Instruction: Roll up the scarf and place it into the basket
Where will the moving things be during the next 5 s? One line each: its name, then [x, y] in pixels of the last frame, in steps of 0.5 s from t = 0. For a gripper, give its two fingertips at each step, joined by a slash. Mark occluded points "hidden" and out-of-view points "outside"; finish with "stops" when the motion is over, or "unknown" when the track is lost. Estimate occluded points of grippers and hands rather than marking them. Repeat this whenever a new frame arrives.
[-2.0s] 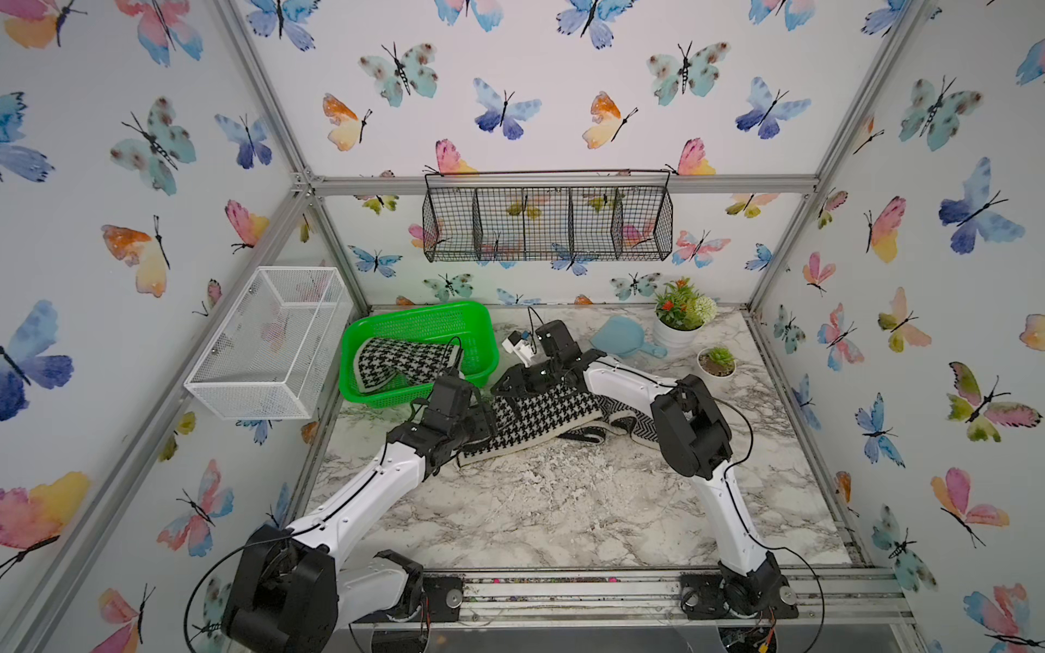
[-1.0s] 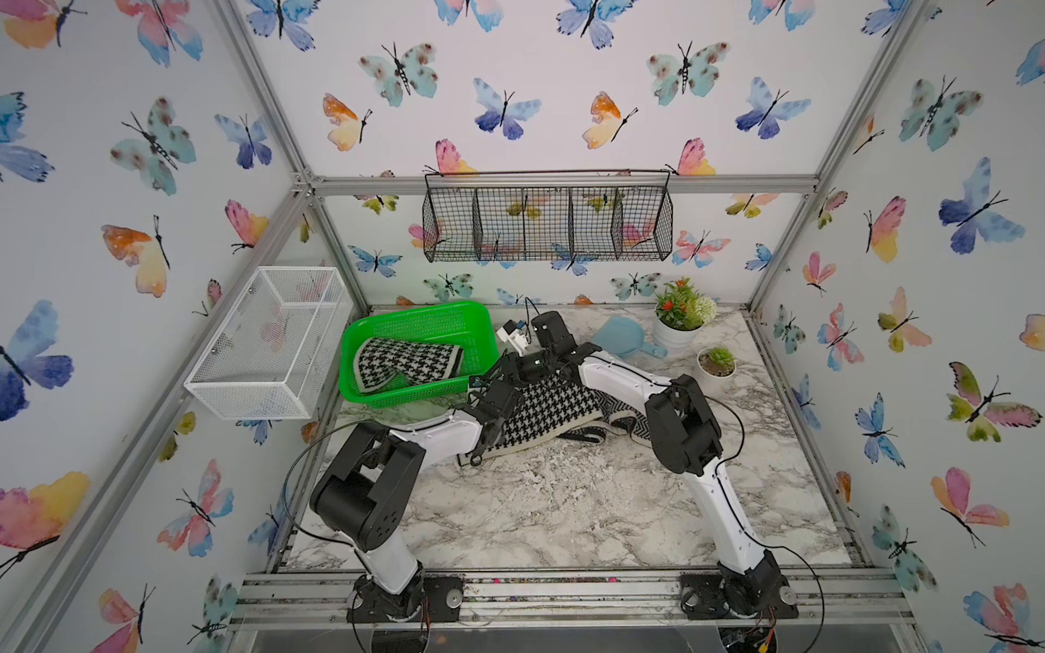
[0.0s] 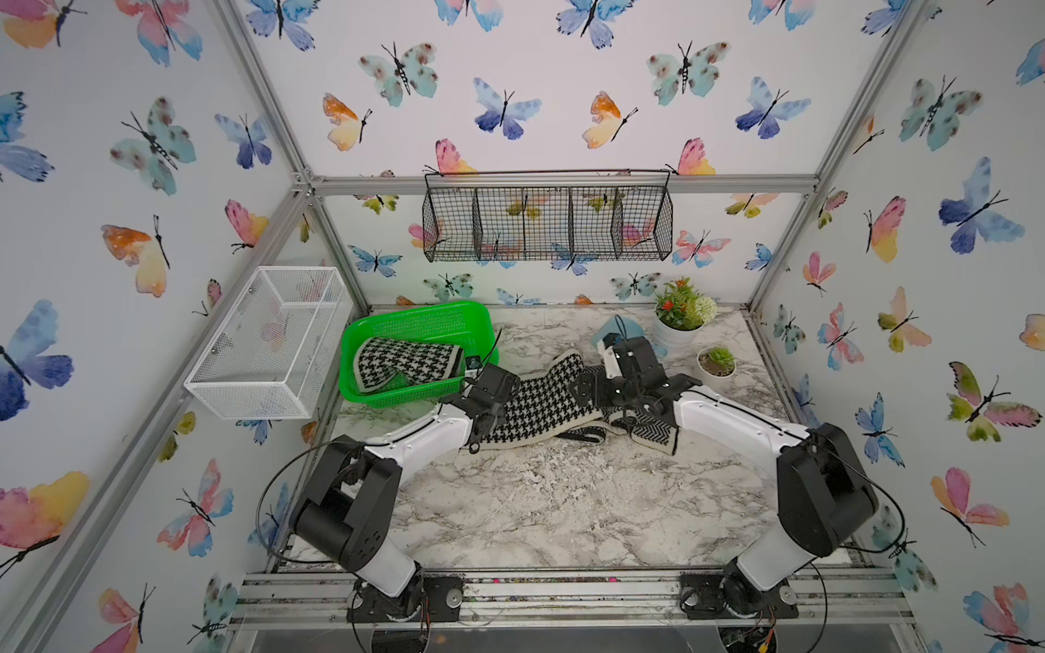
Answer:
black and white patterned scarf: [567, 405] [568, 400] [568, 400] [571, 399] [603, 389] [625, 388] [661, 391] [652, 400] [642, 407] [640, 408] [651, 408]
robot's left gripper: [477, 408]/[478, 408] [481, 387]/[482, 387] [483, 387]/[484, 386] [483, 386]/[484, 386] [485, 398]/[487, 397] [451, 394]/[453, 393] [420, 408]/[421, 407] [396, 431]/[421, 415] [434, 418]/[468, 400] [580, 412]/[613, 408] [631, 414]/[663, 411]
robot's right gripper: [572, 385]/[607, 386] [653, 405]/[683, 418] [656, 405]/[676, 414] [668, 419]/[669, 420] [745, 354]/[746, 355] [821, 299]/[821, 299] [926, 223]/[927, 223] [893, 238]/[893, 238] [842, 253]/[843, 254] [841, 246]/[842, 247] [859, 230]/[859, 230]

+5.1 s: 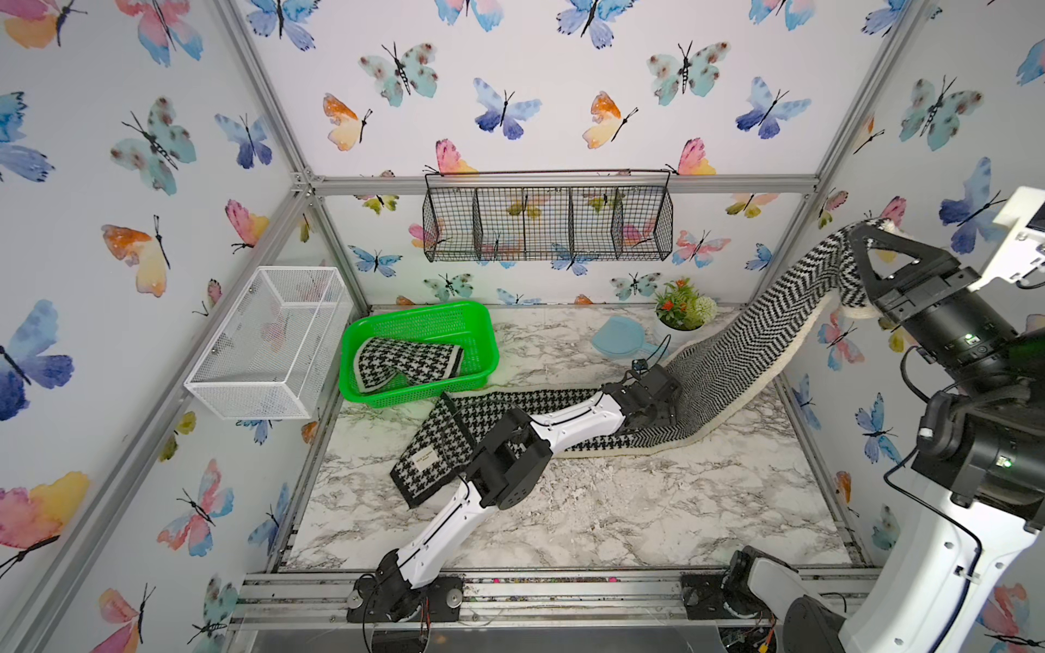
black and white patterned scarf: [653, 408] [686, 438] [667, 439] [646, 436] [631, 433] [618, 433] [615, 433] [614, 433] [609, 433] [588, 431] [590, 430]
robot's left gripper: [639, 414]/[671, 411] [722, 446]/[767, 446] [641, 421]/[684, 424] [533, 445]/[576, 457] [481, 468]/[521, 480] [473, 475]/[504, 485] [475, 473]/[502, 483] [471, 459]/[494, 466] [460, 431]/[487, 432] [447, 399]/[483, 393] [508, 433]/[543, 436]
robot's right gripper: [862, 228]/[862, 229] [862, 237]/[862, 237] [832, 250]/[833, 250] [801, 268]/[801, 268] [759, 283]/[760, 283] [700, 282]/[700, 282] [692, 286]/[692, 286] [687, 288]/[688, 288] [677, 295]/[677, 296] [649, 311]/[649, 311] [650, 298]/[651, 298]

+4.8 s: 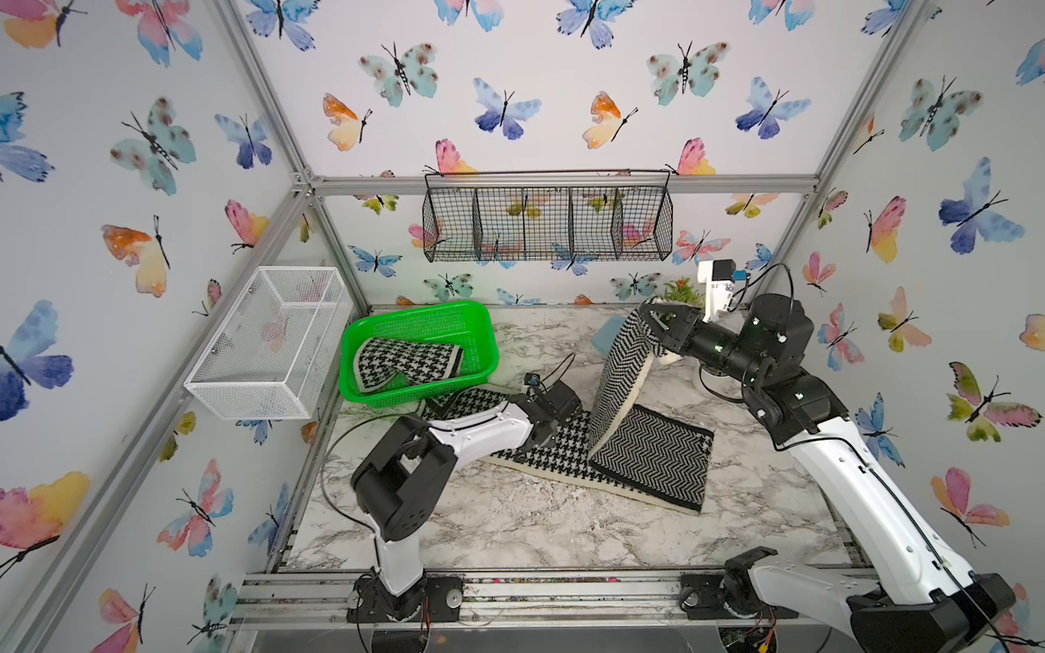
black and white patterned scarf: [588, 431] [595, 427] [602, 427] [598, 430] [591, 433] [584, 436] [577, 439] [571, 443] [566, 445] [562, 452] [563, 442]
robot's left gripper: [501, 426]/[538, 429] [520, 436]/[555, 439] [533, 463]/[569, 465] [517, 473]/[557, 470] [490, 441]/[527, 434] [454, 449]/[490, 434] [449, 471]/[485, 450] [425, 441]/[462, 419] [404, 434]/[441, 412] [409, 437]/[446, 415] [413, 435]/[449, 414]
robot's right gripper: [644, 307]/[645, 307] [663, 281]/[663, 281] [684, 252]/[684, 252] [669, 262]/[669, 263] [652, 292]/[652, 292] [642, 301]/[643, 301] [636, 302]/[636, 302] [548, 336]/[548, 336] [509, 366]/[509, 365] [514, 369]/[515, 369] [550, 294]/[551, 293]

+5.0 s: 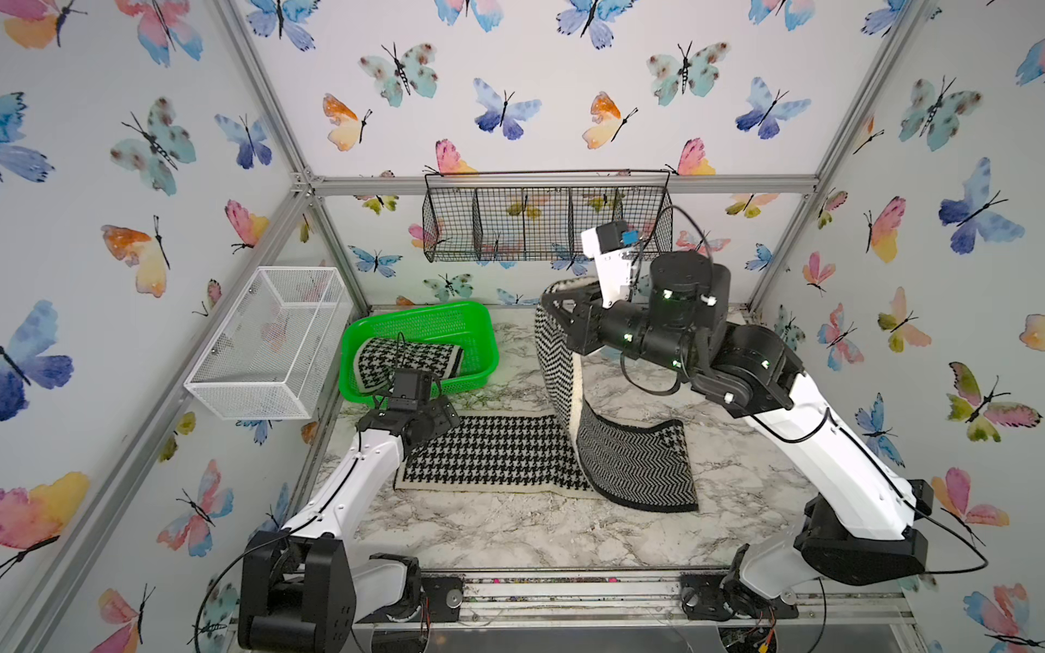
black and white patterned scarf: [563, 442] [562, 439] [570, 439] [583, 439] [583, 436] [584, 436] [583, 436] [576, 438] stops
robot's left gripper: [413, 435]/[449, 414] [419, 439]/[454, 419] [476, 425]/[513, 414] [588, 430]/[625, 430] [637, 431]/[677, 431] [681, 451]/[723, 453] [626, 443]/[665, 440] [596, 446]/[635, 442] [576, 444]/[615, 438] [564, 451]/[603, 443] [571, 440]/[610, 434]
robot's right gripper: [550, 293]/[551, 293] [556, 307]/[556, 307] [634, 295]/[635, 295] [679, 299]/[680, 299] [690, 291]/[690, 291] [682, 295]/[683, 295] [602, 315]/[603, 315] [565, 329]/[565, 328] [555, 325]/[555, 324] [541, 325]/[541, 324] [557, 313]/[557, 313]

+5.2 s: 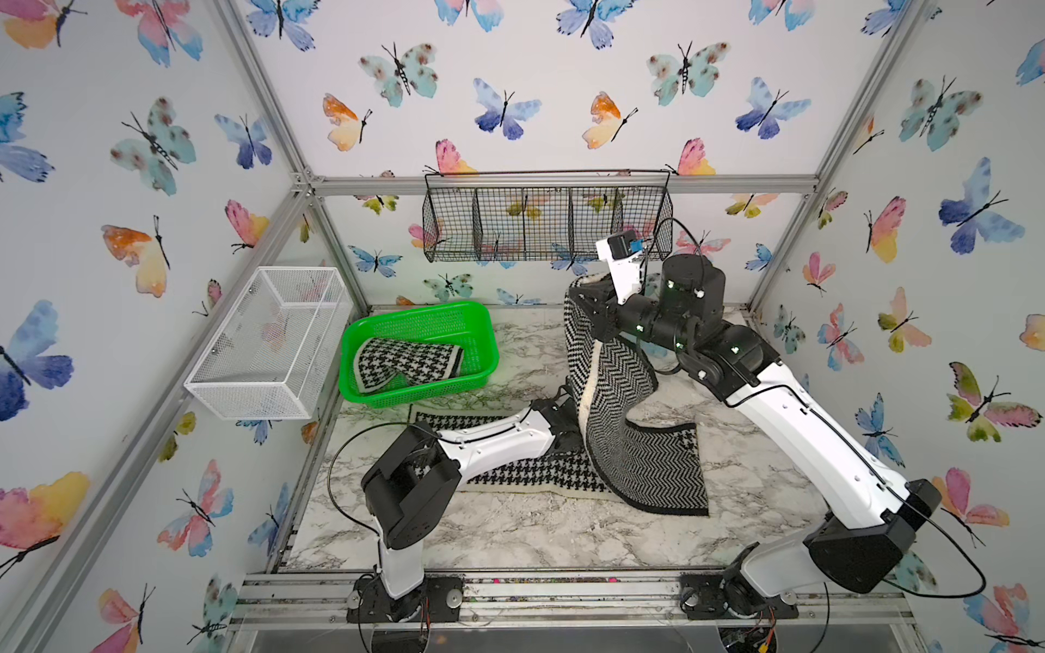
black and white patterned scarf: [576, 433] [576, 433] [582, 431] [584, 431] [585, 432] [579, 434] [574, 436] [574, 439] [571, 444] [563, 451] [560, 452]
robot's left gripper: [573, 437]/[612, 431] [573, 435]/[612, 428] [614, 439]/[652, 436] [636, 432]/[674, 428] [655, 424]/[694, 421] [608, 429]/[645, 425] [568, 421]/[607, 417] [509, 463]/[549, 458] [504, 467]/[544, 461] [464, 443]/[503, 428] [446, 470]/[486, 454]
robot's right gripper: [572, 289]/[573, 289] [581, 275]/[581, 274] [600, 266]/[601, 266] [612, 265]/[613, 265] [612, 264]/[613, 264] [597, 284]/[597, 284] [584, 293]/[585, 293] [584, 294]/[585, 294] [575, 303]/[575, 303] [530, 356]/[531, 356] [503, 368]/[503, 368]

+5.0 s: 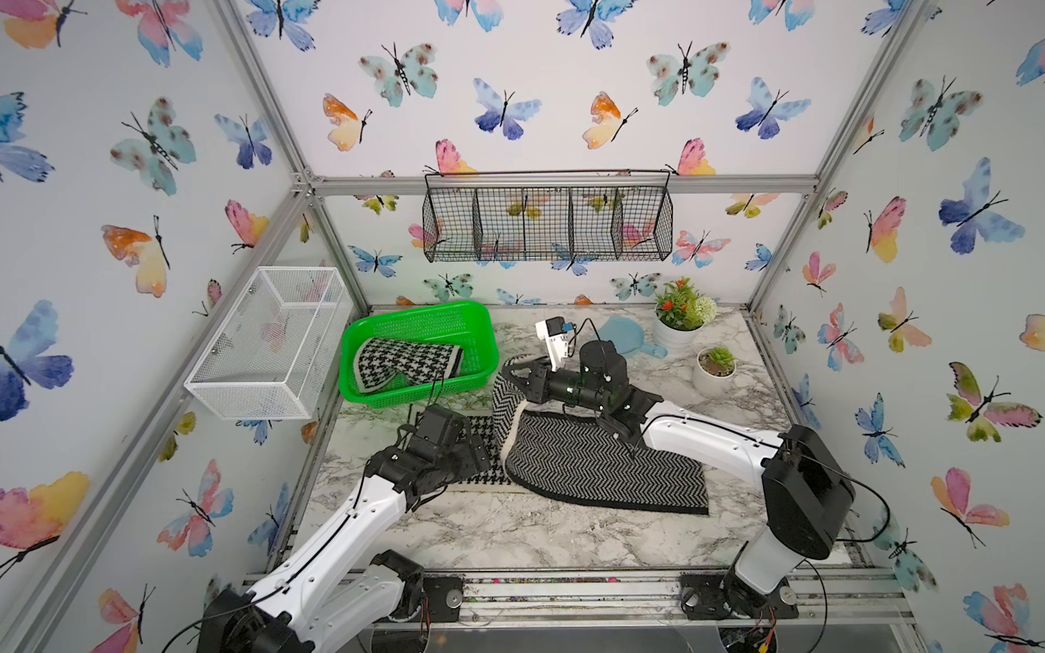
robot's left gripper: [446, 470]/[486, 454] [456, 480]/[493, 463] [459, 481]/[495, 462] [458, 480]/[494, 461] [454, 472]/[490, 452] [441, 436]/[475, 413] [465, 446]/[499, 426] [523, 446]/[558, 433] [536, 443]/[569, 431] [542, 447]/[575, 435] [532, 457]/[567, 445]
robot's right gripper: [503, 368]/[503, 368] [499, 335]/[500, 335] [492, 341]/[493, 340] [481, 327]/[482, 327] [479, 355]/[479, 355] [448, 400]/[469, 398] [545, 349]/[579, 348] [673, 410]/[710, 425] [679, 443]/[704, 454] [679, 455]/[704, 467] [692, 453]/[693, 454]

